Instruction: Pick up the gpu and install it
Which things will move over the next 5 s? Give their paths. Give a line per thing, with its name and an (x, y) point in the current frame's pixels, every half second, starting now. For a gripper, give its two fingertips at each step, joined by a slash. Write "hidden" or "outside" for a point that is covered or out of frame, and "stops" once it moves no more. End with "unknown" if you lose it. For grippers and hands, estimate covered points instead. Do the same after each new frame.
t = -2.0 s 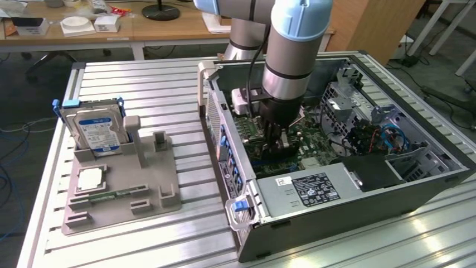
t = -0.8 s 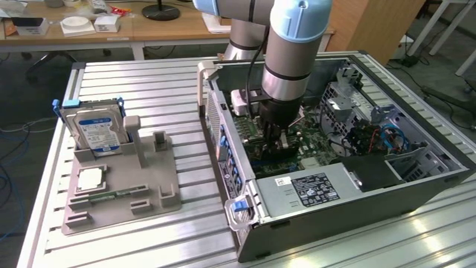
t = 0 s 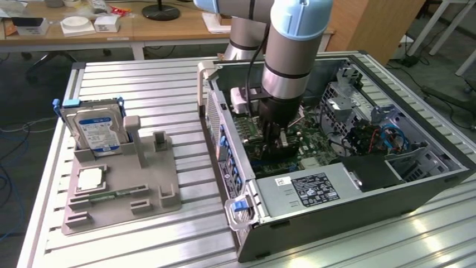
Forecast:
gripper: (266, 148)/(269, 157) (267, 146)/(270, 155) (267, 144)/(271, 153) (268, 142)/(271, 150) (269, 139)/(273, 148) (270, 138)/(273, 147) (271, 141)/(272, 143) stops

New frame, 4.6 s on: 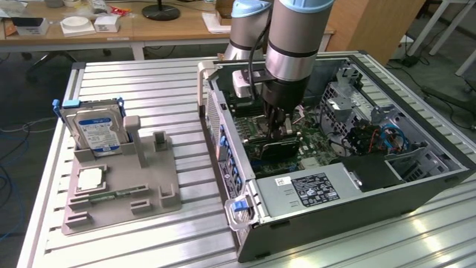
gripper: (271, 142)/(271, 142) (271, 142)/(271, 142) (270, 143)/(270, 143) (268, 142)/(268, 142) (263, 142)/(263, 142) (261, 141)/(261, 141) (262, 136)/(262, 136) (260, 133)/(260, 133) (254, 133)/(254, 133) (250, 132)/(250, 132) (247, 133)/(247, 133)

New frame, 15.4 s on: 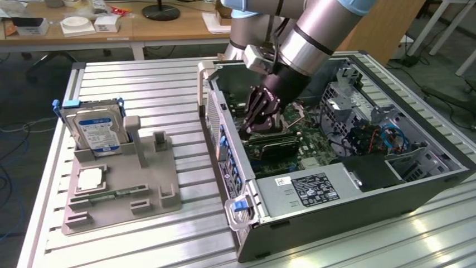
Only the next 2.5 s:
gripper: (242, 140)/(242, 140) (248, 141)/(248, 141) (252, 141)/(252, 141) (256, 142)/(257, 142) (260, 142)/(260, 142) (262, 142)/(262, 142)

